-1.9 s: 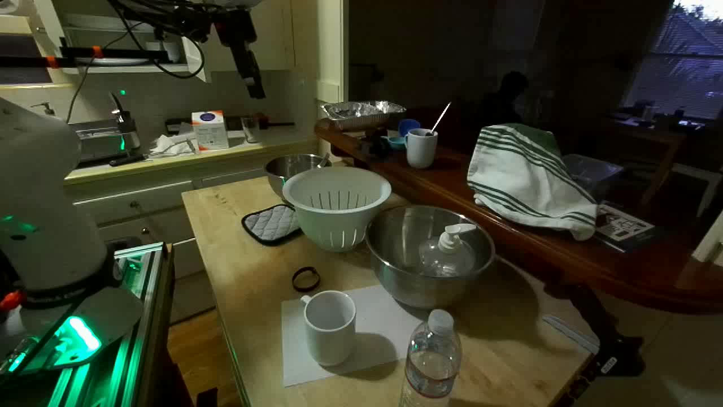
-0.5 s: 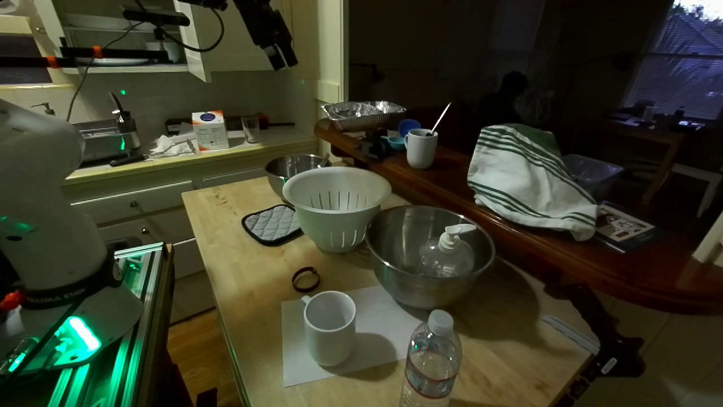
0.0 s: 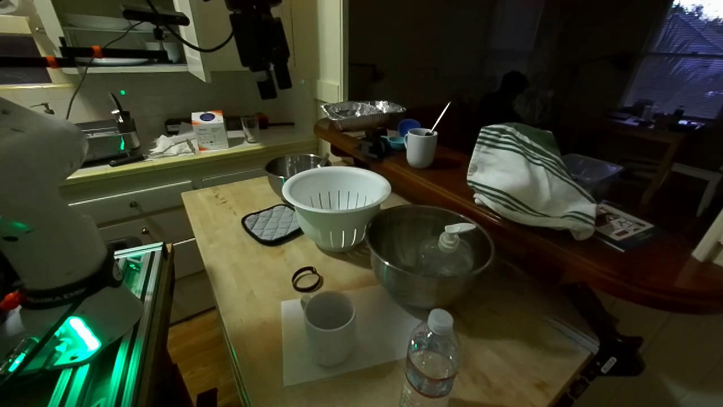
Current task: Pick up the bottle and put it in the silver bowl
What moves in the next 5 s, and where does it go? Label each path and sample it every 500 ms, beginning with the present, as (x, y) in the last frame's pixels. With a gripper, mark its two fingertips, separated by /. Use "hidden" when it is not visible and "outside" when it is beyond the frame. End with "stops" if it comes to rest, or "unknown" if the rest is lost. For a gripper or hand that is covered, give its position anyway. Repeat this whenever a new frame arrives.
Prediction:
gripper: (272, 100)/(286, 92) (271, 102)/(285, 94) (267, 163)/(281, 148) (307, 209)/(312, 171) (346, 226)/(347, 182) (405, 262)/(368, 208) (437, 279)/(397, 227) (474, 309)/(424, 256) (461, 333)/(417, 281) (458, 346)/(416, 291) (459, 352)/(422, 304)

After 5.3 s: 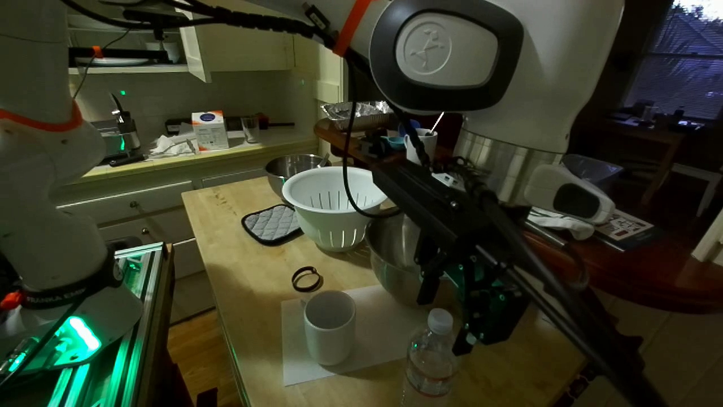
clear plastic water bottle: (430, 374) (430, 374) (421, 365) (400, 327) (382, 257) (389, 226) (397, 196) (406, 175) (417, 182) (423, 211) (420, 225)
gripper: (459, 353)/(424, 307) (450, 341)/(433, 319) (446, 337)/(431, 318) (415, 277)/(400, 265) (387, 182)/(370, 179) (389, 132)/(369, 133) (409, 122)/(389, 123) (415, 125)/(395, 125) (428, 136)/(411, 136) (439, 172)/(423, 171) (436, 189)/(421, 186)

